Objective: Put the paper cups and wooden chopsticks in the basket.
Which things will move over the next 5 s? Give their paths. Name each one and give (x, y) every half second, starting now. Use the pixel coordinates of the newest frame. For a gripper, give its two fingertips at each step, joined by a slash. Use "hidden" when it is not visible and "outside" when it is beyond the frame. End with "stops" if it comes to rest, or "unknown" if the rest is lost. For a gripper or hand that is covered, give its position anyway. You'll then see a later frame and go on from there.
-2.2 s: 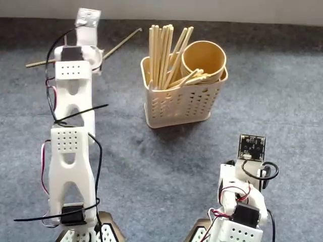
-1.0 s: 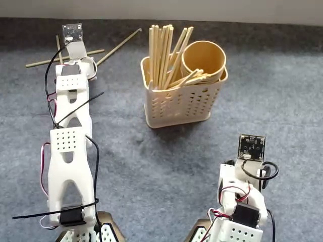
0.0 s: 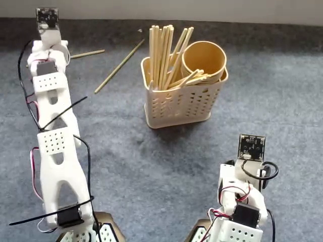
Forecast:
wooden chopstick: (65, 58) (65, 60) (65, 60) (65, 60) (65, 61) (65, 62) (65, 64) (65, 67) (65, 70) (65, 71) (66, 80)
wooden chopstick: (62, 67) (60, 70) (60, 71) (60, 71) (60, 71) (60, 71) hidden hidden hidden (43, 77) (41, 85)
left gripper: (50, 55)/(59, 54) (48, 64)/(56, 63) (45, 69)/(52, 69) (55, 57)/(65, 59) (53, 57)/(62, 59) (48, 61)/(55, 62) (46, 63)/(52, 64) (46, 64)/(52, 64) (44, 66)/(50, 67) (36, 74)/(44, 76) (34, 84)/(45, 88)

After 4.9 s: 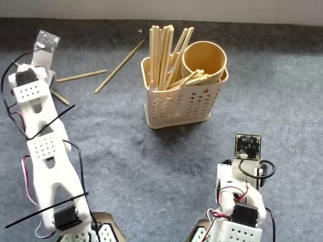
wooden chopstick: (66, 79) (66, 84) (67, 88) (69, 89) (73, 85) (76, 82) stops
wooden chopstick: (41, 83) (40, 92) (38, 101) (35, 105) hidden hidden hidden hidden hidden (154, 60) (151, 63)
left gripper: (34, 82)/(44, 86) (34, 90)/(46, 96) (35, 99)/(48, 103) (41, 104)/(49, 101) (43, 90)/(49, 88) (45, 77)/(49, 76) (98, 41)/(101, 42) (159, 28)/(163, 30) (161, 33)/(170, 36) (132, 33)/(151, 38) (70, 41)/(92, 40)

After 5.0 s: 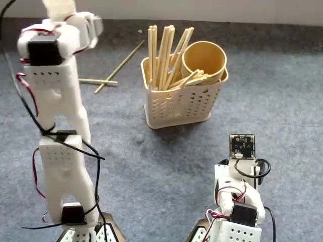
wooden chopstick: (78, 80) (78, 80) (78, 80) (76, 75) stops
wooden chopstick: (120, 66) (120, 66) (120, 66) (120, 65) (120, 66) (120, 67) (115, 54) (112, 32) (139, 17) (203, 42) (239, 69)
left gripper: (70, 41)/(92, 40) (73, 80)/(96, 89) (85, 84)/(104, 98) (93, 80)/(99, 88) (94, 82)/(99, 87) (95, 83)/(98, 87) (93, 75)/(96, 78) (98, 53)/(101, 55) (136, 23)/(140, 24) (174, 14)/(182, 16) (125, 33)/(137, 34)

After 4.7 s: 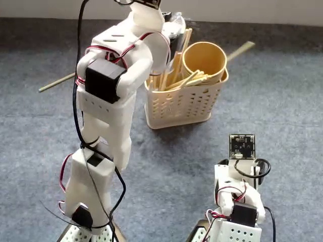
wooden chopstick: (225, 61) (248, 74) (252, 77) stops
wooden chopstick: (151, 63) (151, 63) (151, 63) (152, 62) (153, 62) (154, 60) (156, 57) (158, 55) (159, 58) (159, 61) (161, 63)
stack of paper cups: (203, 65) (203, 65) (203, 65) (202, 64) (202, 64) (201, 62) (200, 59) (199, 58) (201, 62) (203, 65) (204, 68)
left gripper: (169, 14)/(180, 15) (95, 46)/(107, 46) (97, 63)/(110, 64) (113, 68)/(126, 69) (127, 71)/(142, 73) (131, 68)/(148, 70) (133, 63)/(151, 66) (132, 60)/(153, 63) (124, 62)/(147, 64) (117, 64)/(142, 65) (118, 70)/(142, 71)
right gripper: (234, 165)/(240, 165) (236, 166)/(242, 166) (241, 167)/(247, 168) stops

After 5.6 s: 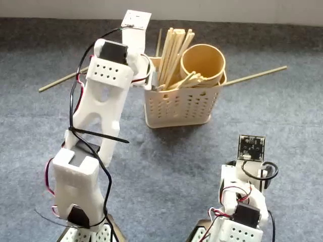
wooden chopstick: (76, 74) (76, 74) (76, 74) (76, 74) (76, 74) (82, 81) (89, 90) (92, 91) (94, 87) hidden hidden
wooden chopstick: (163, 64) (146, 73) (111, 77) (109, 76) (108, 76) (108, 76) (108, 76) (109, 76) (112, 76) stops
beige plastic basket: (182, 92) (159, 97) (128, 102) (124, 102) (123, 102) (123, 102) (123, 102) (123, 102) (128, 103) stops
stack of paper cups: (202, 68) (177, 79) (146, 87) (142, 85) (141, 84) (141, 84) (141, 84) (142, 84) (146, 84) stops
left gripper: (136, 82)/(154, 86) (120, 84)/(127, 86) (87, 90)/(94, 92) (19, 74)/(45, 70) (13, 79)/(40, 73) (24, 86)/(50, 80) (34, 92)/(60, 87) (63, 93)/(78, 95) (79, 98)/(87, 101) (60, 72)/(64, 73) (39, 75)/(45, 75)

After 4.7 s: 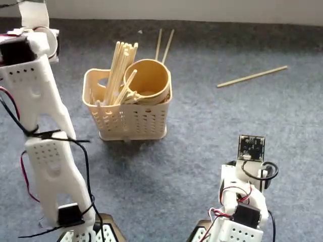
wooden chopstick: hidden hidden (30, 77) (103, 34) (111, 62) (107, 78) stops
left gripper: (44, 54)/(48, 54) (36, 88)/(42, 89) (43, 100)/(51, 102) (99, 42)/(107, 42) (90, 49)/(104, 49) (42, 72)/(55, 69) (39, 106)/(53, 103) (40, 132)/(52, 129) (45, 129)/(56, 126) (48, 127)/(60, 124) (48, 127)/(60, 124)
right gripper: (240, 167)/(246, 168) (239, 167)/(245, 168) (238, 166)/(244, 167) (238, 166)/(244, 167) (239, 166)/(245, 167) (249, 156)/(256, 157) (266, 115)/(275, 115) (240, 84)/(252, 77) (257, 84)/(269, 77) (265, 83)/(276, 79) (244, 81)/(254, 85)

